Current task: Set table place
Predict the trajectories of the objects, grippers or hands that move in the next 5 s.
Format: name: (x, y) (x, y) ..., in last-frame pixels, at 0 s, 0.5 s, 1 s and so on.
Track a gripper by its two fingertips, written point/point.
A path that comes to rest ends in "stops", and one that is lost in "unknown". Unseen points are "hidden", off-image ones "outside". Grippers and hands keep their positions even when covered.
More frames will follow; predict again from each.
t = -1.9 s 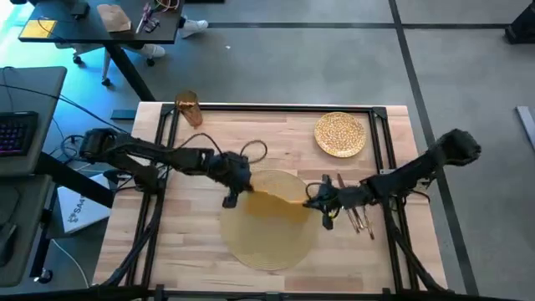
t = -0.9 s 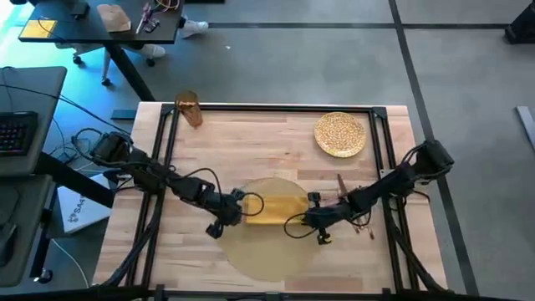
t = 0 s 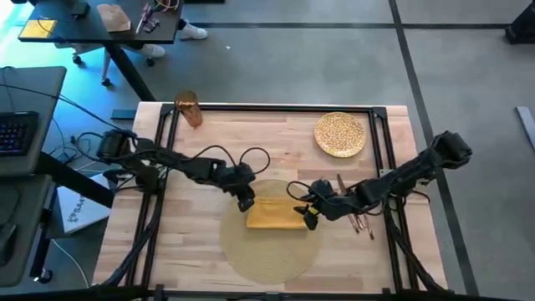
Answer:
yellow cloth napkin: (277, 212) (276, 214) (276, 216) (275, 218) (274, 220) (274, 222) stops
left gripper: (252, 193)/(245, 204) (253, 200)/(248, 208) (254, 206)/(251, 212) (255, 212)/(254, 216) (255, 213)/(254, 217) (254, 214)/(253, 217) (251, 214)/(250, 218) (249, 210)/(245, 218) (260, 203)/(257, 213) (274, 205)/(272, 216) (282, 212)/(280, 218)
right gripper: (300, 198)/(294, 209) (301, 201)/(297, 210) (302, 204)/(300, 210) (303, 207)/(303, 211) (298, 206)/(297, 209) (294, 205)/(294, 209) (299, 211)/(299, 214) (302, 212)/(302, 216) (305, 204)/(302, 212) stops

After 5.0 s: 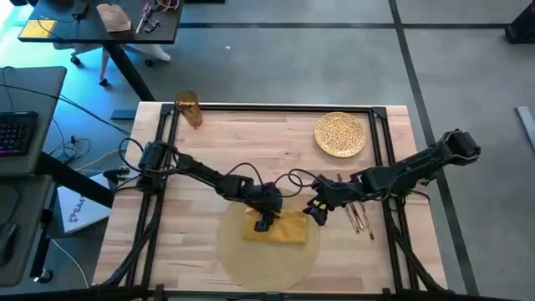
yellow cloth napkin: (275, 226) (276, 226) (276, 226) (275, 222) (265, 212) (250, 207) (238, 207) (223, 213) (223, 218) (219, 222) (217, 225)
round woven placemat: (268, 239) (269, 239) (269, 239) (268, 236) (268, 228) (260, 221) (263, 222) (280, 222) stops
left gripper: (282, 212)/(280, 218) (293, 207)/(293, 216) (287, 210)/(285, 218) (284, 211)/(283, 215) (272, 201)/(270, 205) (256, 197)/(253, 201) (244, 200)/(242, 204) (229, 211)/(226, 215) (230, 217)/(227, 221) (226, 220)/(224, 225) (226, 221)/(223, 227)
right gripper: (308, 202)/(303, 211) (309, 201)/(306, 211) (322, 187)/(318, 198) (324, 187)/(322, 197) (322, 194)/(319, 204) (301, 205)/(300, 214) (298, 210)/(298, 214) (312, 208)/(311, 212) (310, 207)/(309, 211) (306, 203)/(305, 207) (303, 201)/(303, 205)

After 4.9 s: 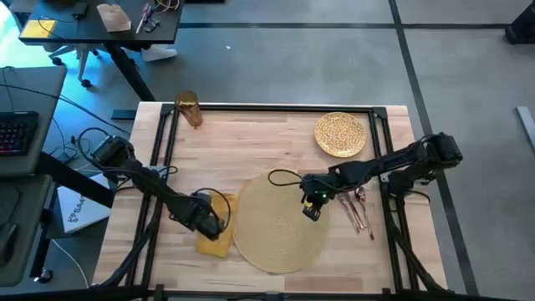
yellow cloth napkin: (217, 225) (217, 225) (220, 214) stops
copper fork: (348, 211) (348, 211) (348, 211) (348, 211) (348, 211) (347, 211) (331, 205) (295, 191) (272, 183) (263, 183) (253, 182)
left gripper: (224, 222)/(222, 227) (233, 217)/(227, 227) (235, 201)/(228, 212) (238, 198)/(231, 208) (238, 196)/(232, 206) (237, 196)/(230, 206) (242, 195)/(235, 204) (255, 178)/(252, 186) (262, 159)/(264, 166) (258, 163)/(260, 168) (255, 166)/(255, 170)
right gripper: (303, 201)/(303, 205) (303, 201)/(303, 205) (306, 199)/(305, 206) (326, 195)/(324, 204) (337, 193)/(336, 204) (336, 196)/(336, 204) (323, 191)/(324, 194) (292, 176)/(292, 180) (273, 170)/(273, 175) (273, 167)/(271, 175) (273, 164)/(269, 176)

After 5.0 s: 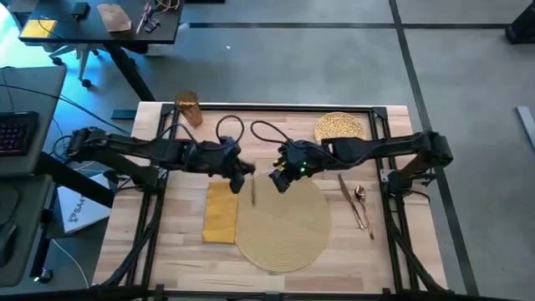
copper fork: (253, 182) (225, 209) (219, 210) (218, 208) (220, 210) (222, 211) (222, 212) (222, 212) (225, 213) stops
left gripper: (255, 166)/(255, 170) (229, 194)/(228, 197) (225, 195)/(224, 198) (225, 194)/(223, 198) (226, 196)/(222, 202) (227, 198)/(222, 205) (221, 205)/(217, 210) (219, 211)/(216, 214) stops
right gripper: (273, 164)/(269, 176) (278, 170)/(274, 182) (278, 173)/(274, 185) (279, 174)/(275, 185) (280, 175)/(276, 186) (281, 175)/(277, 186) (288, 192)/(289, 201) (300, 209)/(302, 215) (299, 212)/(301, 217) (313, 183)/(313, 191) (329, 150)/(327, 163)

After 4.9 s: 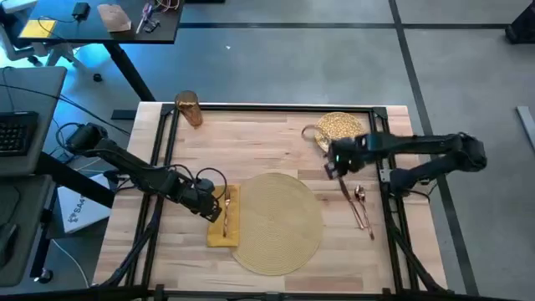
right gripper: (327, 154)/(325, 166) (337, 136)/(334, 151) (341, 135)/(337, 151) (344, 132)/(339, 149) (346, 130)/(340, 147) (352, 129)/(344, 147) (359, 132)/(349, 149) (358, 133)/(351, 148) (357, 135)/(353, 146) (354, 138)/(352, 144) (349, 138)/(347, 142)

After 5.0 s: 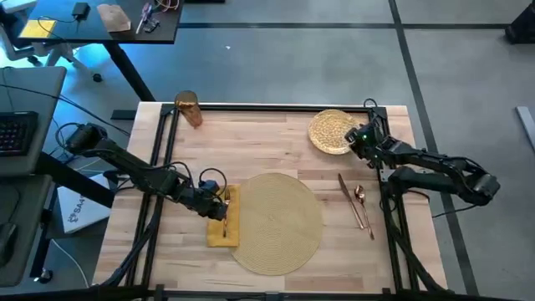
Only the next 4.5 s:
yellow patterned plate: (334, 132) (313, 143) (297, 171) (286, 196) (277, 217) (265, 218) stops
right gripper: (349, 138)/(347, 142) (334, 145)/(333, 148) (322, 163)/(321, 165) (309, 183)/(308, 185) (296, 200)/(295, 202) (286, 201)/(285, 204) (287, 200)/(286, 203) (303, 183)/(298, 198) (319, 185)/(317, 198) (335, 186)/(335, 198)

